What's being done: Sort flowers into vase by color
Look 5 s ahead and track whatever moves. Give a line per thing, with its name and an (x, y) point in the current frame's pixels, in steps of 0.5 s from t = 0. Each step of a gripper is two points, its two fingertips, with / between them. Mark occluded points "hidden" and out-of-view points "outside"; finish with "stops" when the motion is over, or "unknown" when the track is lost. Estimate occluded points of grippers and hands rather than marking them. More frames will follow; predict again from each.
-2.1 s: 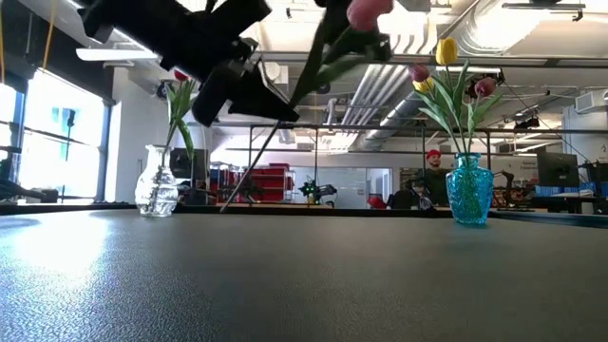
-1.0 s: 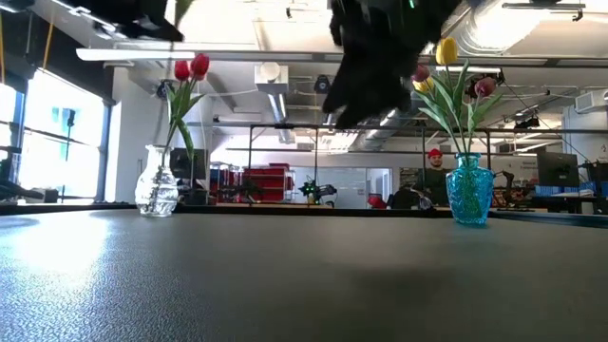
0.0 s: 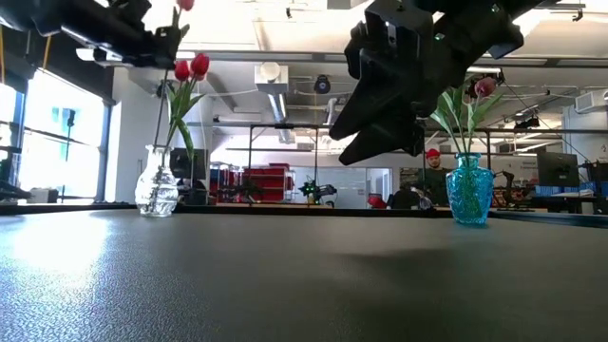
pink tulip: (169, 66) (171, 82) (172, 98) (174, 111) stops
left gripper: (174, 67)/(170, 63) (178, 49)/(177, 43) (183, 30)/(184, 23) (186, 15)/(189, 8) outside outside outside (162, 21)/(160, 16) (152, 35)/(150, 30) (146, 40)/(144, 35) (148, 61)/(147, 57)
right gripper: (342, 162)/(332, 137) (355, 136)/(344, 114) (367, 110)/(357, 92) (377, 89)/(368, 74) outside outside outside (465, 2)/(466, 0) (474, 23)/(475, 18) (485, 24)/(487, 17) (481, 32)/(483, 26)

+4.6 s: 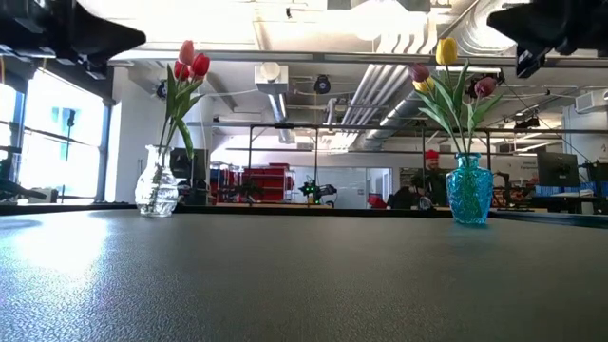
left gripper: (145, 40)/(143, 35) (149, 66)/(148, 62) (152, 87)/(151, 83) stops
right gripper: (487, 23)/(489, 16) (479, 34)/(481, 28) (473, 46)/(474, 41) (471, 61)/(472, 56) (470, 67)/(471, 63) stops

